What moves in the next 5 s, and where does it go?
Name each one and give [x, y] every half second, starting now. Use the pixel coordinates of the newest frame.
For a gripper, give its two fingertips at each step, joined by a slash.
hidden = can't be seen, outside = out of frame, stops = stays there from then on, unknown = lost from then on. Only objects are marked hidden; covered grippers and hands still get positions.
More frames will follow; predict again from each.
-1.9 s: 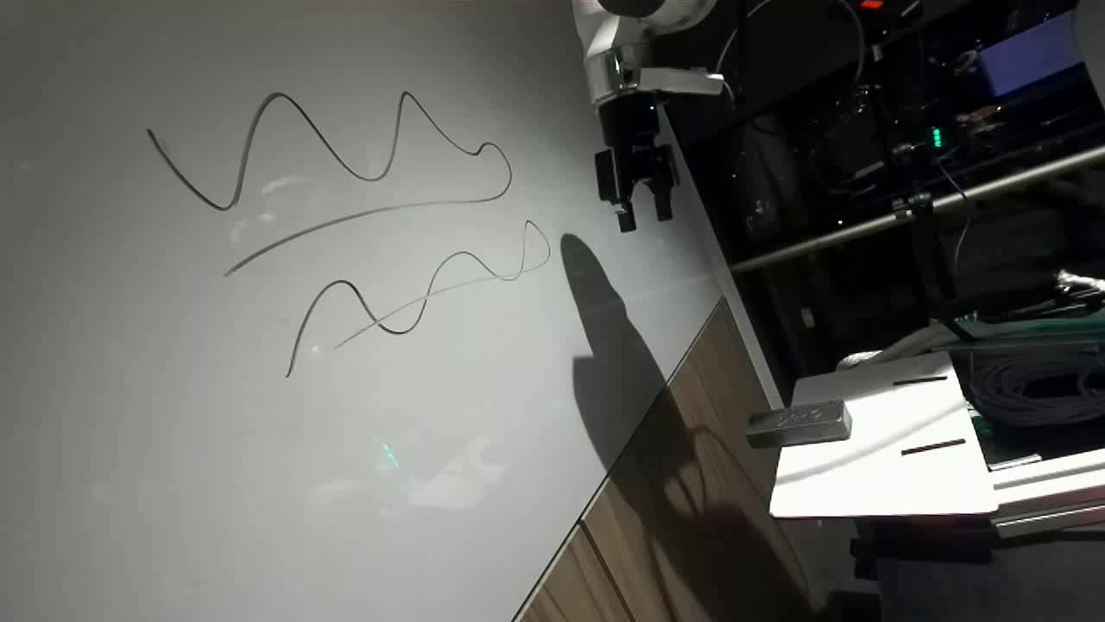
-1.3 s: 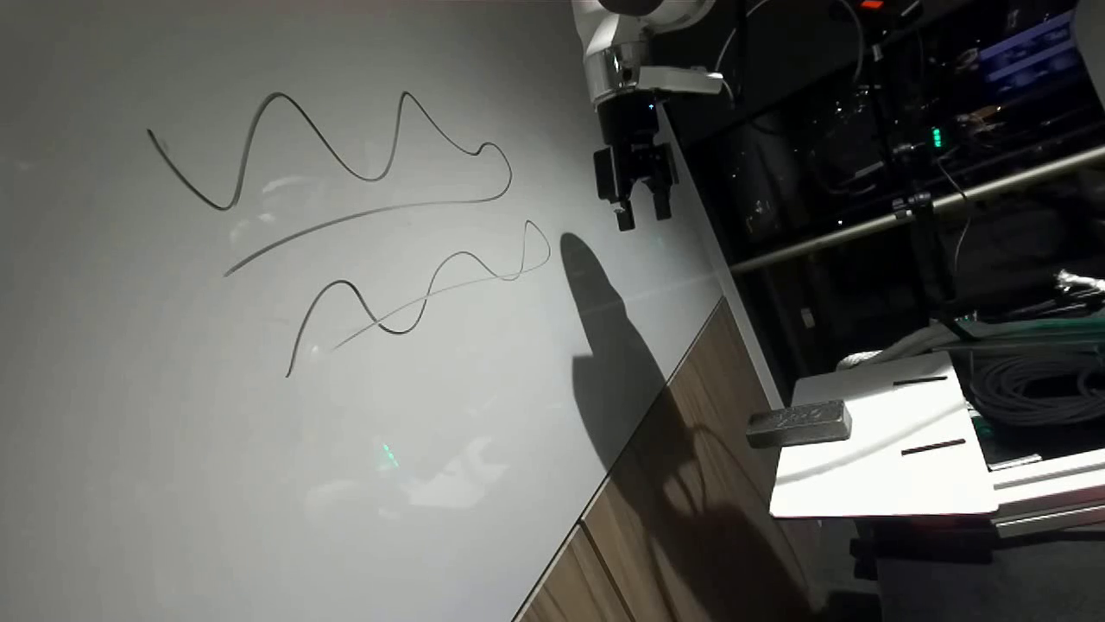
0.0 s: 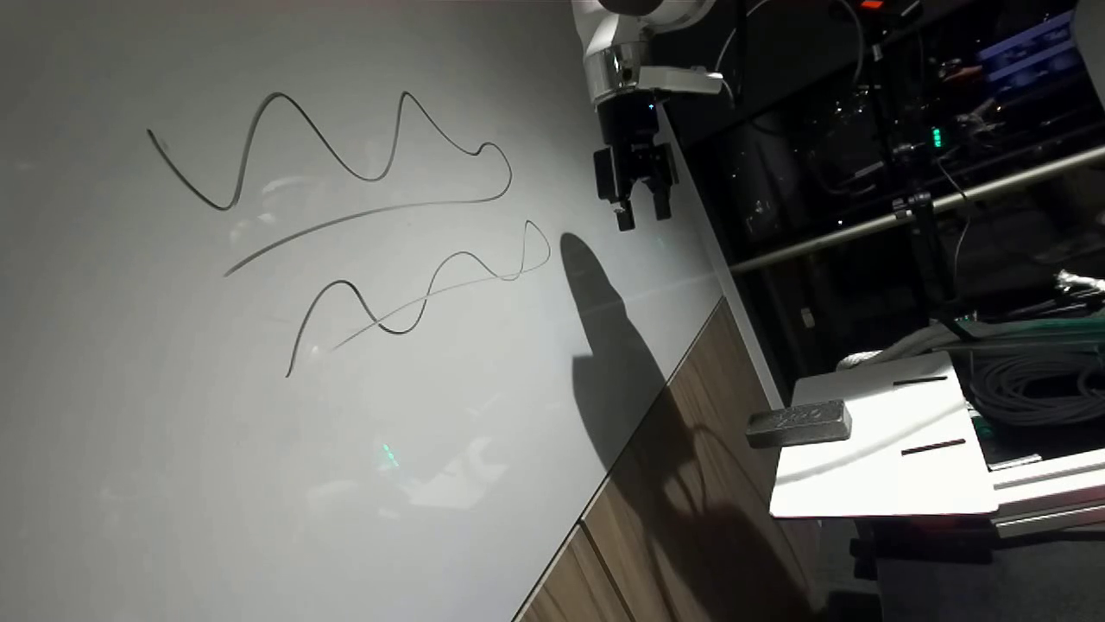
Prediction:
gripper: [663, 219]/[630, 230] [672, 239]/[642, 257] [722, 290]/[696, 322] [771, 328]/[752, 361] [794, 356]/[784, 391] [796, 377]/[782, 412] [811, 392]/[805, 432] [813, 389]/[810, 433] [805, 388]/[799, 429] [812, 396]/[807, 435] [813, 407]/[811, 432]

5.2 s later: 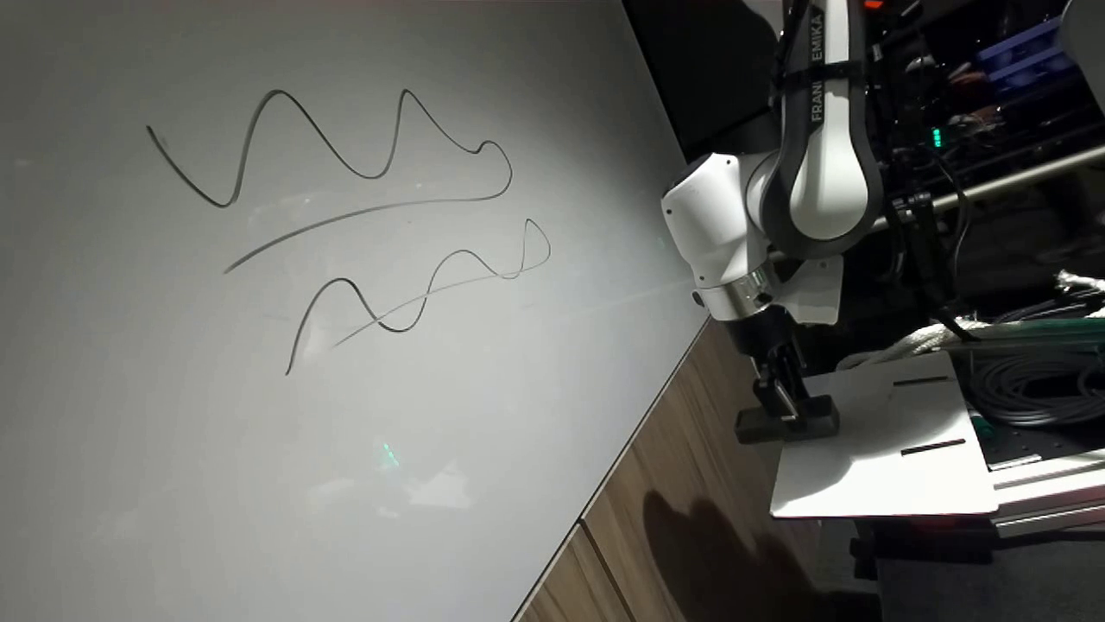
dark whiteboard eraser: [787, 420] [643, 359] [445, 270] [270, 142] [202, 108] [179, 118] [175, 148] [288, 153] [406, 134] [489, 129] [502, 140]
gripper: [804, 405]/[801, 429] [667, 348]/[662, 370] [480, 260]/[464, 280] [314, 136]/[282, 154] [258, 112]/[224, 136] [232, 125]/[192, 151] [228, 157]/[186, 185] [331, 161]/[302, 187] [436, 132]/[416, 155] [517, 127]/[500, 145] [523, 148]/[504, 162]

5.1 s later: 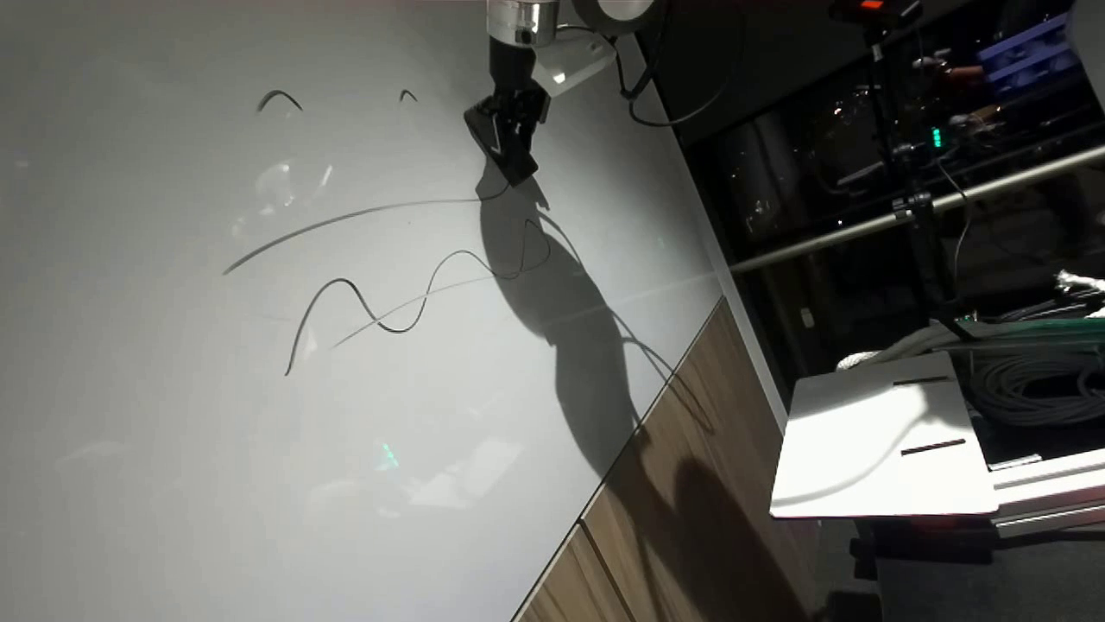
dark whiteboard eraser: [501, 143] [486, 147] [486, 166] [487, 187] [463, 210] [395, 229] [284, 266] [212, 305] [254, 330] [358, 364] [443, 329]
gripper: [521, 150]/[501, 163] [506, 151]/[488, 165] [508, 166]/[491, 182] [510, 187]/[495, 204] [488, 213]/[476, 234] [432, 225]/[418, 250] [324, 262]/[300, 291] [270, 309]/[235, 344] [290, 320]/[252, 351] [397, 369]/[376, 402] [468, 329]/[455, 357]

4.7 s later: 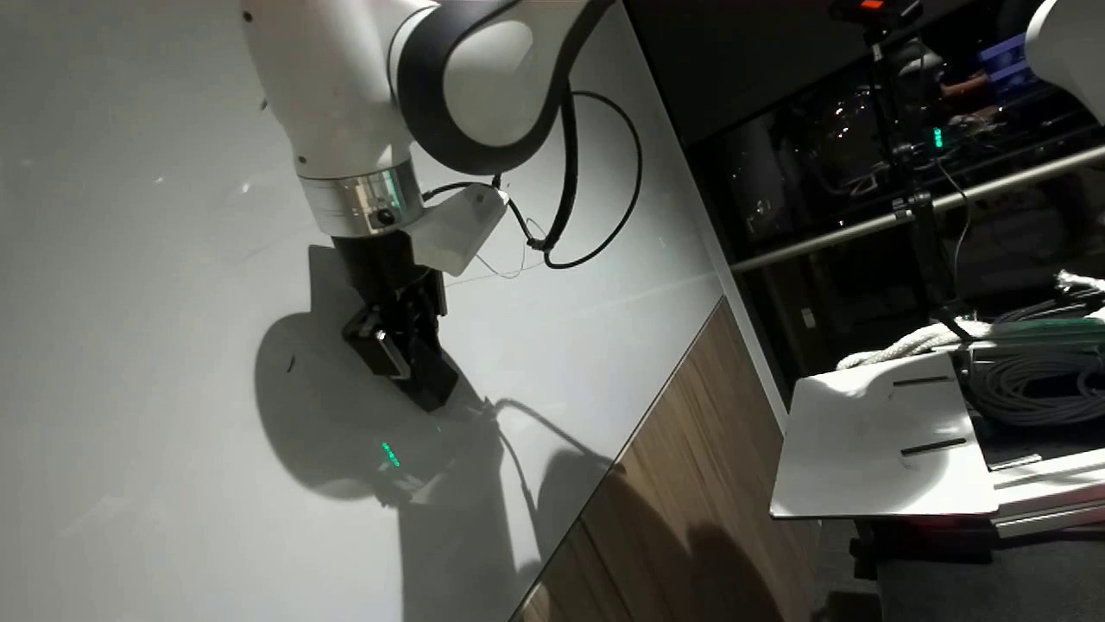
dark whiteboard eraser: [401, 361] [479, 300] [547, 244] [560, 212] [501, 210] [449, 219] [405, 258] [348, 313] [277, 365] [275, 271] [283, 155]
gripper: [430, 358]/[413, 388] [499, 299]/[487, 325] [561, 242]/[550, 263] [596, 210]/[584, 227] [540, 220]/[526, 237] [464, 213]/[448, 233] [443, 255]/[426, 279] [382, 316]/[360, 346] [329, 363]/[299, 398] [319, 347]/[292, 381] [316, 193]/[288, 214]

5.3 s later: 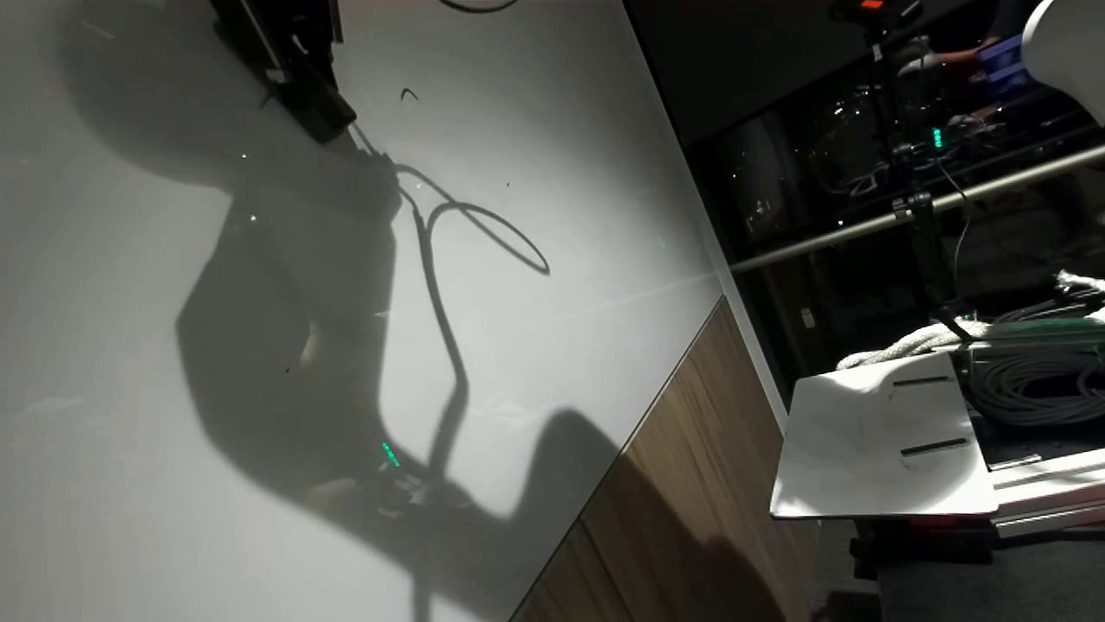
dark whiteboard eraser: [288, 78] [363, 42] [444, 93] [439, 108] [435, 122] [400, 102] [329, 86] [276, 147] [304, 217] [407, 280] [522, 303]
gripper: [328, 95]/[301, 109] [396, 53]/[374, 64] [469, 104]/[450, 116] [533, 178]/[518, 191] [522, 187]/[507, 200] [422, 110]/[404, 123] [363, 83]/[342, 96] [320, 170]/[296, 189] [335, 218]/[313, 241] [446, 283]/[432, 307] [548, 298]/[540, 322]

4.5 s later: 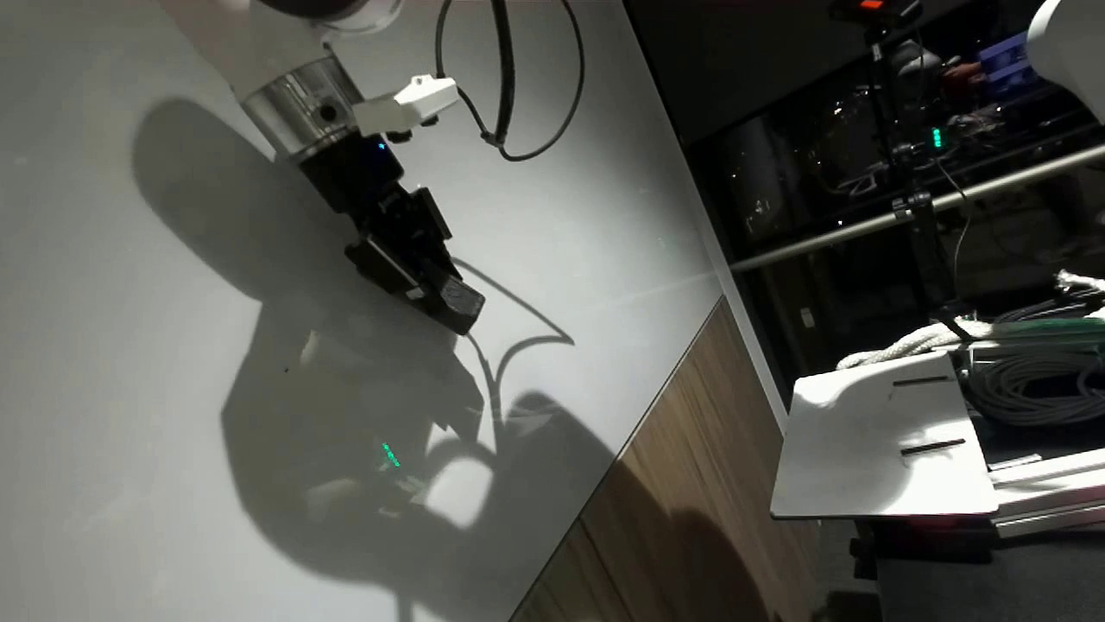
dark whiteboard eraser: [416, 283] [529, 304] [602, 295] [655, 275] [489, 159] [394, 145] [340, 142] [310, 144] [280, 145] [266, 139] [320, 96]
gripper: [453, 284]/[439, 308] [555, 299]/[548, 323] [670, 316]/[670, 343] [682, 276]/[681, 300] [511, 160]/[498, 177] [426, 158]/[408, 175] [380, 155]/[360, 173] [339, 96]/[316, 113] [329, 119]/[306, 139] [315, 160]/[294, 185] [366, 95]/[350, 116]

